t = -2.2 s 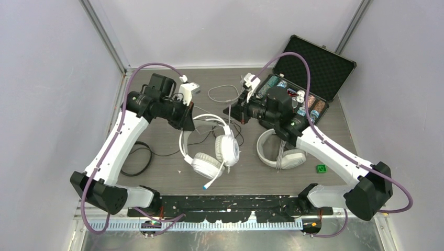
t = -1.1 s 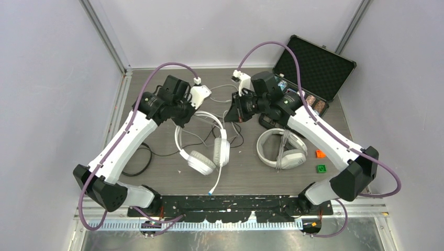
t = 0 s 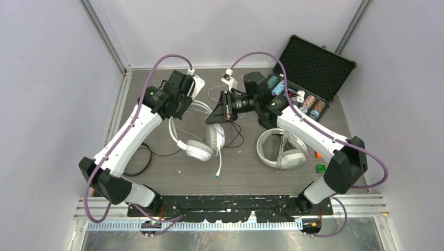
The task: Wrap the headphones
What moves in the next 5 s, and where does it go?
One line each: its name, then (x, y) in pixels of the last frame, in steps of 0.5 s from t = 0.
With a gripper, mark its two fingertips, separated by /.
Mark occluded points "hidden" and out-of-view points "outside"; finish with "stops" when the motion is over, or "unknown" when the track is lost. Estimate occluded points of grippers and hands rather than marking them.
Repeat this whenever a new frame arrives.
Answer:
white headset with microphone and cable: (198, 132) (194, 124) (191, 116) (188, 109) (182, 100) (186, 92) (191, 92) (195, 91) (200, 91) (205, 90) (209, 88)
robot's left gripper: (176, 110)/(176, 110) (170, 105)/(171, 105) (163, 99)/(164, 99) (157, 95)/(158, 95) (149, 91)/(150, 91) (155, 90)/(156, 90) (160, 92)/(161, 92) (163, 92)/(164, 92) (169, 96)/(170, 95) (180, 93)/(181, 93) (184, 89)/(185, 89)
robot's right gripper: (206, 123)/(207, 123) (200, 122)/(201, 122) (198, 125)/(198, 125) (196, 126)/(197, 126) (193, 132)/(194, 132) (188, 130)/(189, 129) (190, 138)/(190, 137) (179, 138)/(180, 137) (175, 138)/(175, 138) (169, 133)/(170, 132) (172, 123)/(172, 123)

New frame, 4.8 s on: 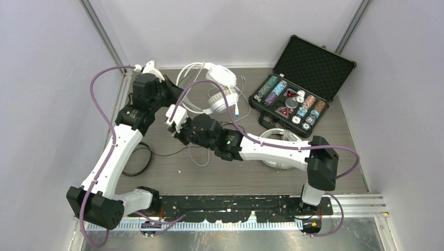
white headset with microphone and cable: (208, 89) (210, 85) (206, 83) (205, 85) (202, 89) (199, 78) (199, 77) (198, 72) (193, 65) (186, 60) (181, 59)
robot's left gripper: (183, 91)/(184, 91) (185, 88)/(186, 88) (183, 87)/(183, 86) (178, 90)/(179, 89) (173, 93)/(174, 93) (170, 87)/(171, 86) (171, 87)/(171, 86) (170, 82)/(170, 82) (163, 70)/(164, 70) (150, 66)/(151, 66) (149, 67)/(150, 66)
robot's right gripper: (169, 129)/(170, 129) (173, 118)/(173, 117) (183, 130)/(183, 129) (195, 131)/(195, 131) (195, 130)/(195, 130) (197, 144)/(199, 141) (188, 145)/(195, 135) (182, 144)/(188, 134) (186, 140)/(187, 139) (191, 135)/(192, 135) (193, 132)/(194, 132)

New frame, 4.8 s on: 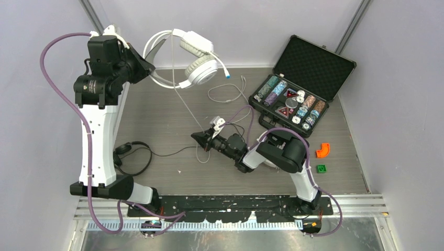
white headset with microphone and cable: (183, 59) (178, 58) (191, 72) (194, 95) (197, 116) (197, 126) (196, 126) (197, 124) (197, 124) (195, 120) (190, 113)
robot's left gripper: (151, 67)/(152, 66) (147, 66)/(147, 65) (163, 77)/(163, 77) (178, 82)/(178, 82) (182, 92)/(183, 93) (185, 99)/(185, 100) (186, 94)/(187, 95) (183, 94)/(184, 94) (181, 97)/(181, 97) (173, 101)/(173, 101) (163, 99)/(164, 99)
robot's right gripper: (192, 134)/(193, 133) (194, 132)/(194, 132) (205, 123)/(206, 122) (212, 116)/(212, 116) (219, 114)/(219, 114) (220, 125)/(220, 125) (220, 131)/(220, 131) (215, 126)/(215, 126) (208, 121)/(208, 121) (199, 122)/(200, 122) (190, 126)/(190, 126)

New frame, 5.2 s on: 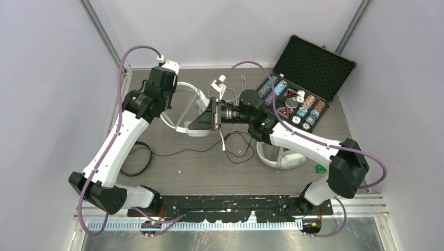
white headset with microphone and cable: (189, 110) (186, 103) (186, 92) (188, 85) (192, 82) (193, 79) (194, 76) (194, 71) (194, 67) (204, 86) (197, 112)
robot's left gripper: (160, 98)/(161, 98) (154, 95)/(155, 95) (150, 87)/(151, 87) (156, 86)/(157, 86) (161, 87)/(162, 86) (164, 91)/(165, 91) (163, 85)/(164, 85) (163, 80)/(163, 80) (165, 78)/(166, 77) (181, 82)/(182, 82) (170, 96)/(171, 97)
robot's right gripper: (188, 128)/(189, 128) (186, 131)/(187, 131) (186, 141)/(187, 141) (185, 136)/(185, 136) (182, 141)/(182, 140) (192, 143)/(193, 142) (190, 148)/(192, 144) (197, 152)/(197, 151) (205, 141)/(205, 141) (214, 129)/(214, 129) (224, 120)/(224, 120)

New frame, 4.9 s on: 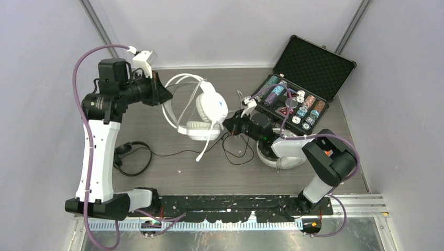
white headset with microphone and cable: (197, 109) (200, 125) (209, 123) (205, 131) (200, 139) (195, 140) (194, 136) (196, 130) (195, 118) (192, 109) (191, 100)
robot's left gripper: (171, 94)/(171, 95) (178, 108)/(178, 108) (189, 109)/(189, 109) (185, 114)/(185, 114) (181, 116)/(182, 116) (179, 115)/(180, 116) (175, 114)/(176, 114) (172, 113)/(173, 114) (169, 108)/(170, 108) (165, 106)/(166, 106) (162, 101)/(162, 101)
robot's right gripper: (223, 121)/(223, 121) (225, 114)/(226, 114) (229, 112)/(229, 112) (228, 113)/(228, 113) (227, 116)/(227, 116) (226, 115)/(226, 115) (220, 114)/(220, 114) (207, 119)/(207, 119) (199, 123)/(199, 123) (197, 124)/(197, 124) (191, 137)/(192, 136)

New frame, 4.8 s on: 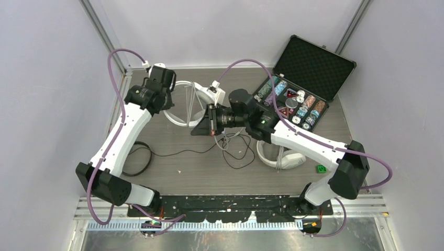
white headset with microphone and cable: (191, 104) (192, 91) (193, 81) (193, 78) (195, 78) (207, 87) (211, 107) (209, 128) (204, 138) (202, 137) (201, 133)
robot's left gripper: (163, 104)/(164, 104) (162, 98)/(163, 98) (162, 93)/(163, 92) (161, 92)/(162, 92) (164, 90)/(165, 89) (174, 90)/(175, 89) (189, 104)/(190, 104) (187, 110)/(187, 110) (192, 114)/(192, 115) (190, 109)/(190, 110) (190, 103)/(190, 104)
robot's right gripper: (192, 134)/(192, 134) (193, 141)/(193, 140) (200, 143)/(200, 143) (204, 143)/(205, 142) (203, 150)/(204, 148) (211, 141)/(212, 140) (217, 120)/(218, 120) (222, 121)/(222, 121) (230, 123)/(230, 123) (229, 127)/(229, 127) (225, 127)/(225, 127)

